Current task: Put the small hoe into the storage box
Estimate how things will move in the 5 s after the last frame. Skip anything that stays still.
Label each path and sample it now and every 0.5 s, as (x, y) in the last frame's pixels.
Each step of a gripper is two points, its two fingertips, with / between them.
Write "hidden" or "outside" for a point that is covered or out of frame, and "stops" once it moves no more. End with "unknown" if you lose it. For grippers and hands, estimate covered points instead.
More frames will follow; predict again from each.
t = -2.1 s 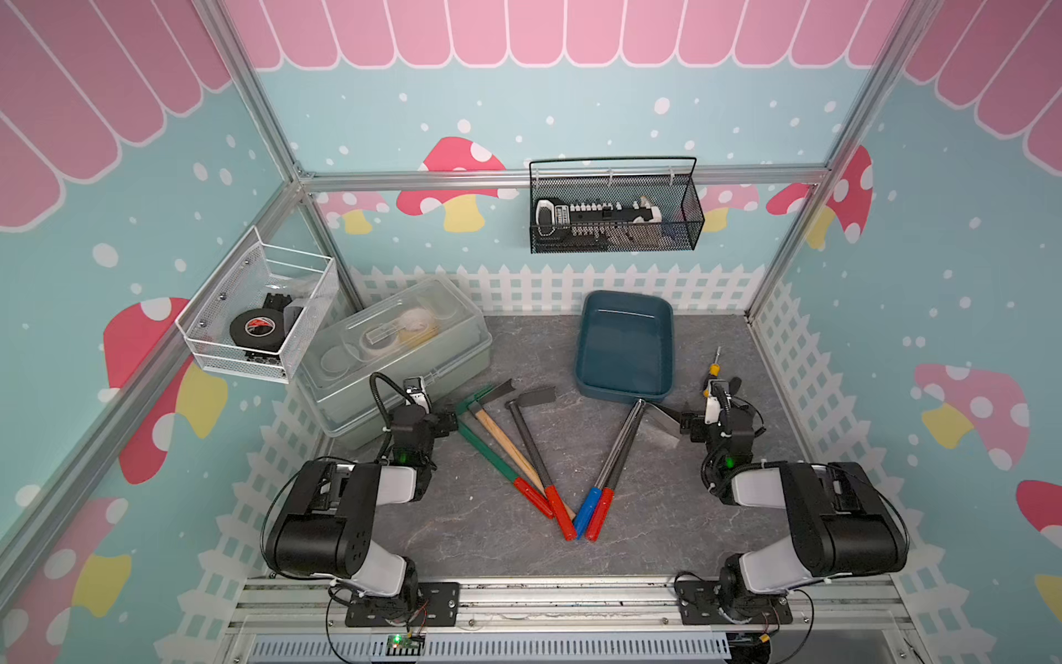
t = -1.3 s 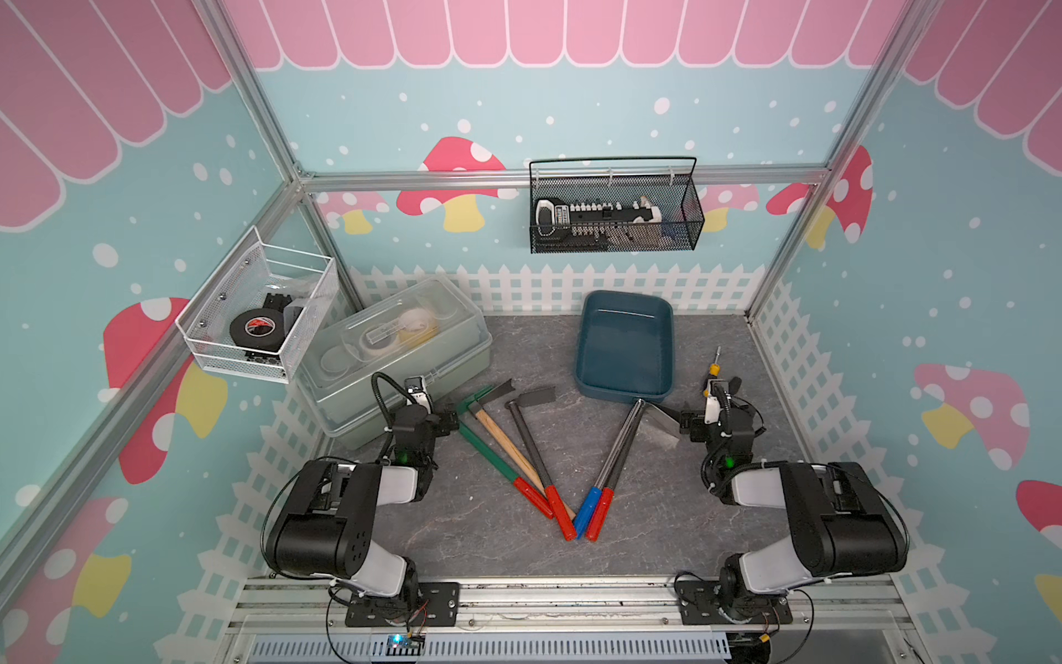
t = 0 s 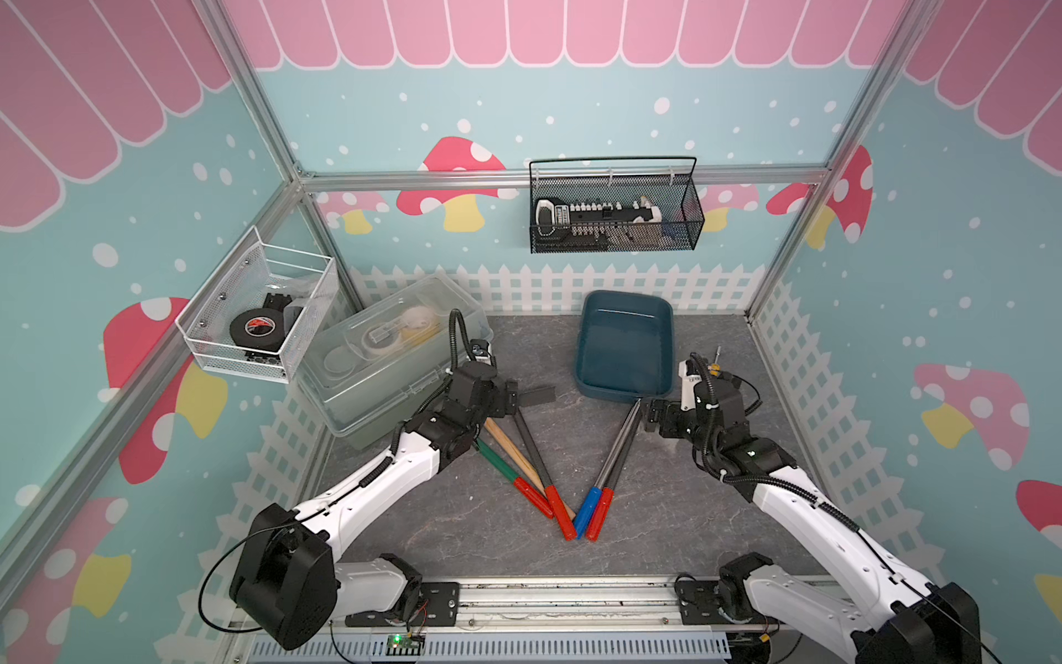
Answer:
blue-handled steel hoe: (619, 460) (619, 460) (619, 460) (618, 460) (616, 460) (614, 460) (613, 458) (615, 455) (621, 445) (627, 420) (627, 388)
left gripper: (514, 383)/(513, 412) (523, 397)/(521, 425) (518, 415)/(516, 445) (519, 419)/(517, 450) (520, 422)/(518, 453) (522, 425)/(520, 455) (524, 428)/(524, 458) stops
right gripper: (649, 403)/(647, 432) (606, 425)/(606, 455) (597, 430)/(594, 458) (594, 439)/(595, 462) (594, 448)/(603, 465) (595, 455)/(609, 468) (598, 458)/(609, 465) (602, 455)/(612, 461) (608, 447)/(618, 452) (614, 425)/(624, 428) (616, 391)/(626, 392)

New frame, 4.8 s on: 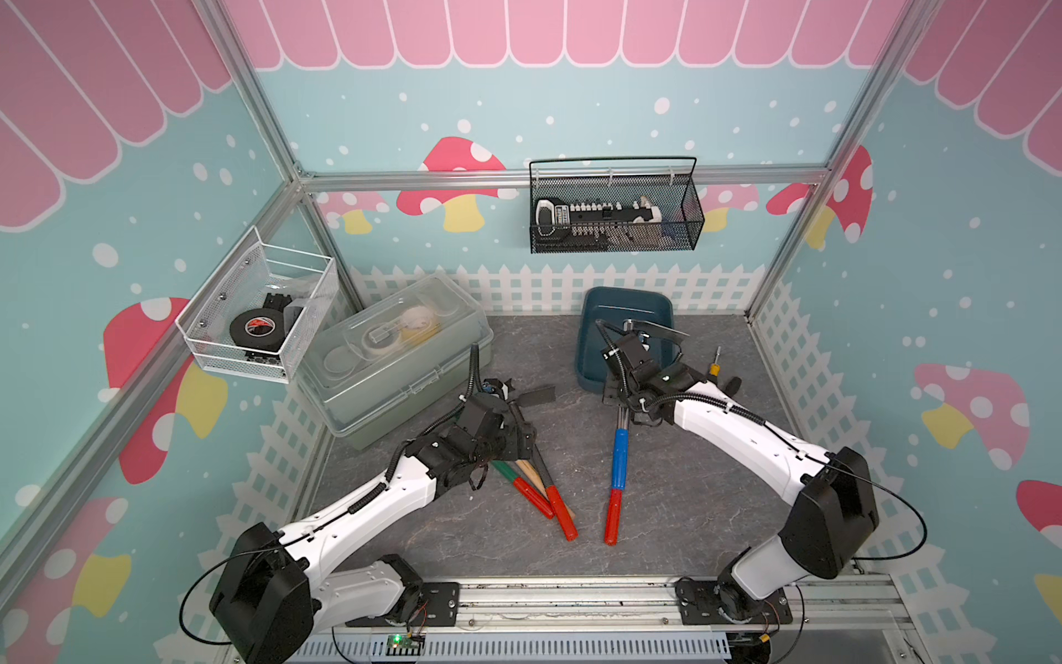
blue-handled steel hoe: (629, 395) (625, 378) (621, 362) (617, 350) stops
right gripper: (617, 398)/(627, 400) (613, 379)/(623, 380) (610, 360)/(620, 360) (606, 347)/(616, 347) (607, 349)/(617, 349) (608, 350)/(620, 350) (605, 346)/(625, 346) (613, 336)/(631, 342) (620, 357)/(639, 368) (629, 410)/(640, 425) (620, 448)/(636, 460)

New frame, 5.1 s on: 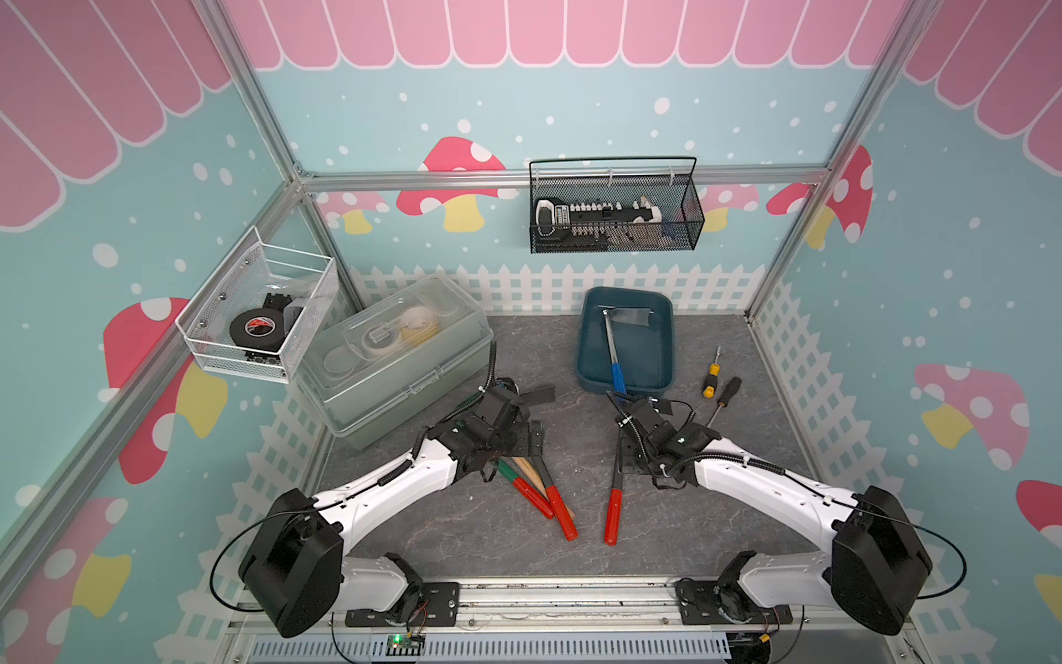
red-handled dark hoe: (622, 463) (622, 463) (622, 463) (625, 466) (635, 466) (651, 466) (659, 465) (662, 456) (665, 453) (671, 451) (674, 434)
left gripper: (541, 423)/(539, 455) (541, 425)/(539, 456) (540, 426)/(538, 458) (539, 427)/(538, 458) (549, 419)/(546, 451) (572, 400)/(569, 429) (586, 395)/(584, 423) (594, 399)/(590, 425) (602, 404)/(596, 425) stops
right gripper: (617, 455)/(636, 466) (606, 470)/(627, 476) (607, 472)/(625, 478) (613, 474)/(625, 477) (627, 476)/(637, 476) (644, 478)/(655, 476) (652, 476)/(664, 475) (654, 470)/(666, 468) (657, 468)/(668, 466) (663, 467)/(674, 465) (667, 451)/(679, 450)

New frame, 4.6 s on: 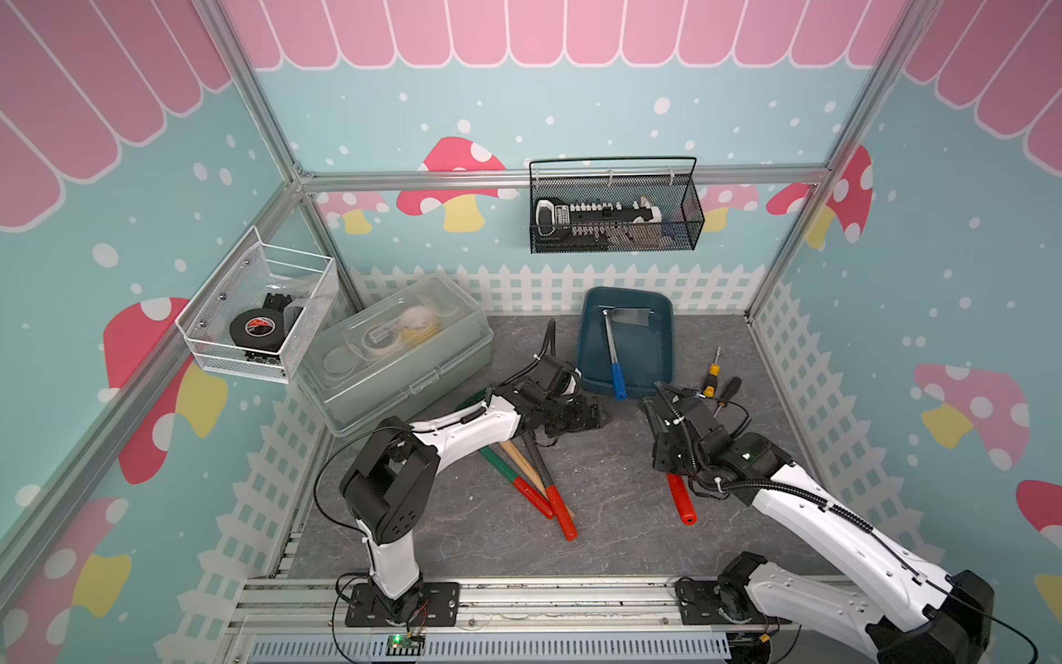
red-handled dark hoe: (672, 448) (675, 429) (673, 407) (656, 380) (642, 364) (632, 356) (623, 350) stops
left gripper: (606, 408)/(599, 427) (601, 403)/(595, 422) (595, 399)/(590, 419) (585, 400)/(579, 420) (574, 402)/(567, 423) (572, 405)/(565, 427) (568, 405)/(563, 427) (568, 406)/(563, 428) (568, 407)/(562, 429) (565, 408)/(559, 431) (559, 412)/(555, 437)
right gripper: (664, 465)/(675, 463) (669, 447)/(680, 445) (668, 425)/(679, 424) (651, 398)/(662, 396) (635, 379)/(647, 378) (625, 369)/(637, 367) (618, 363)/(629, 361) (615, 360)/(630, 358) (621, 359)/(639, 356) (634, 352)/(647, 356) (648, 354)/(661, 364)

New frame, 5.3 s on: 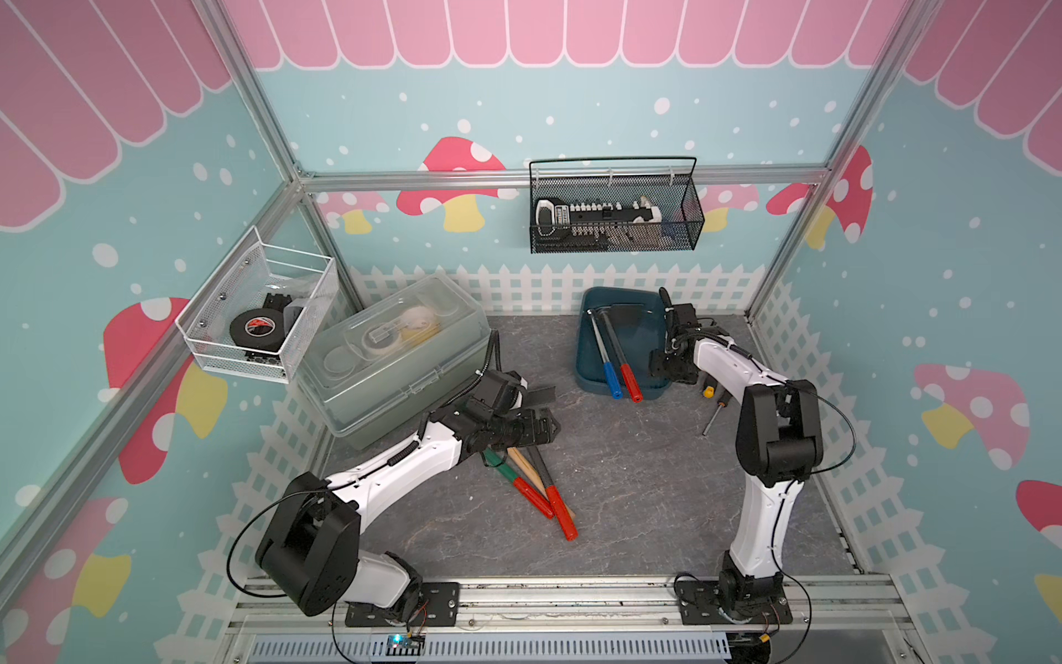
blue-handled steel hoe: (609, 349) (609, 349) (609, 357) (613, 378) (617, 400) stops
red-handled dark hoe: (622, 349) (622, 349) (622, 357) (626, 377) (631, 398) stops
teal storage box: (624, 342) (624, 342) (625, 350) (631, 368) (636, 389) stops
left gripper: (554, 415)/(551, 442) (546, 420)/(541, 447) (544, 420)/(539, 447) (541, 420)/(538, 444) (547, 413)/(544, 438) (539, 415)/(534, 440) (524, 415)/(521, 440) (506, 417)/(509, 440) (503, 420)/(507, 444) (500, 426)/(503, 450) (499, 428)/(501, 452)
right gripper: (652, 369)/(674, 373) (662, 375)/(672, 377) (666, 383)/(676, 385) (674, 402)/(684, 403) (682, 422)/(692, 425) (684, 405)/(689, 425) (650, 410)/(655, 437) (594, 430)/(606, 456) (556, 448)/(572, 473) (537, 464)/(556, 474) (533, 473)/(553, 475)

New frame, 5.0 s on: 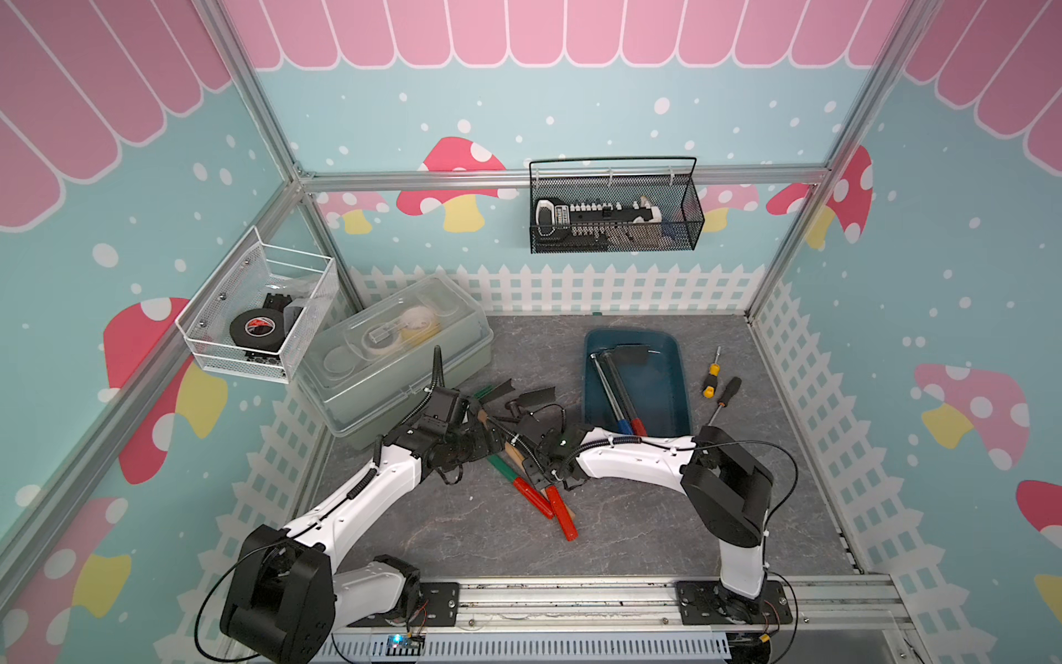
red-handled dark hoe: (541, 461) (543, 460) (546, 459) (554, 452) (566, 435) (596, 418) (629, 400) (662, 403) (667, 409) (658, 409) (650, 404)
right gripper: (533, 473)/(553, 475) (540, 475)/(553, 472) (544, 476)/(554, 471) (552, 468)/(562, 463) (562, 456)/(572, 450) (593, 441)/(603, 435) (630, 426)/(640, 420) (661, 419)/(671, 414) (667, 421)/(677, 416) (658, 419)/(668, 414) (650, 416)/(661, 411)

